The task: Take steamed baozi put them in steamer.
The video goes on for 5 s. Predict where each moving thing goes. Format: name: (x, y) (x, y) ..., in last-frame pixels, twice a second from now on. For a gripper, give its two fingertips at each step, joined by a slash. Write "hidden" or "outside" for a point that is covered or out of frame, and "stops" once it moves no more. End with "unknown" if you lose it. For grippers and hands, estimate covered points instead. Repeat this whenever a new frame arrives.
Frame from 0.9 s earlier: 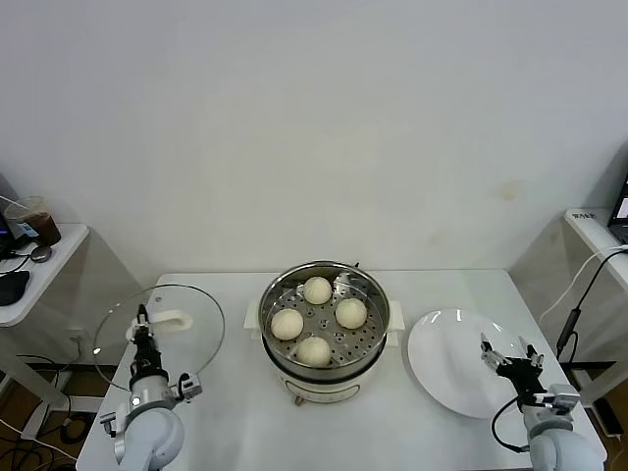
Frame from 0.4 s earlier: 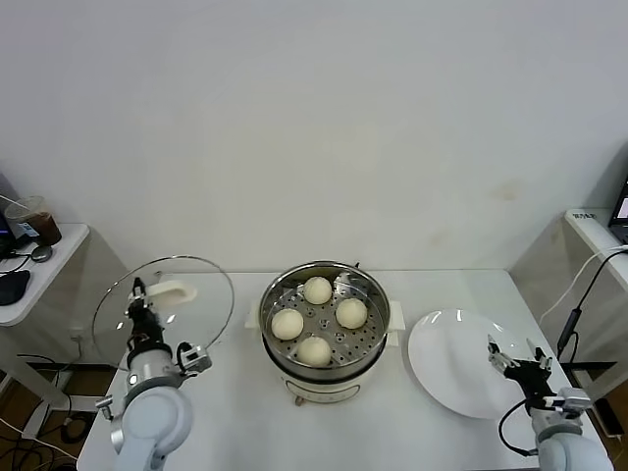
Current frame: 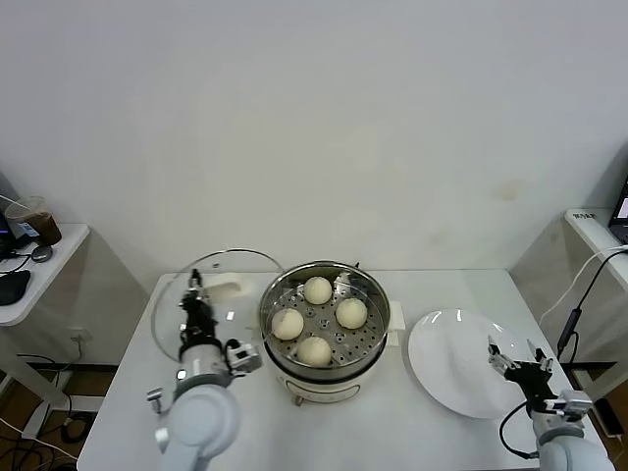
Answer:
glass lid with white handle: (220, 307) (291, 305) (330, 302) (328, 308) (324, 311) stops
left gripper: (194, 269)/(197, 281) (269, 264)/(270, 277) (308, 261)/(308, 274) (314, 265)/(315, 278) (312, 268)/(313, 281) (312, 273)/(313, 286) (311, 272)/(312, 286) (309, 272)/(310, 286) (306, 275)/(307, 289) (289, 276)/(291, 294) (222, 295)/(249, 315)
right gripper: (489, 336)/(528, 339) (487, 337)/(526, 339) (488, 337)/(527, 340) (486, 337)/(525, 340) (485, 338)/(524, 341) (485, 338)/(523, 342) (484, 338)/(523, 342) (484, 338)/(522, 342) (485, 337)/(524, 341) (484, 337)/(522, 341) (459, 345)/(498, 346)

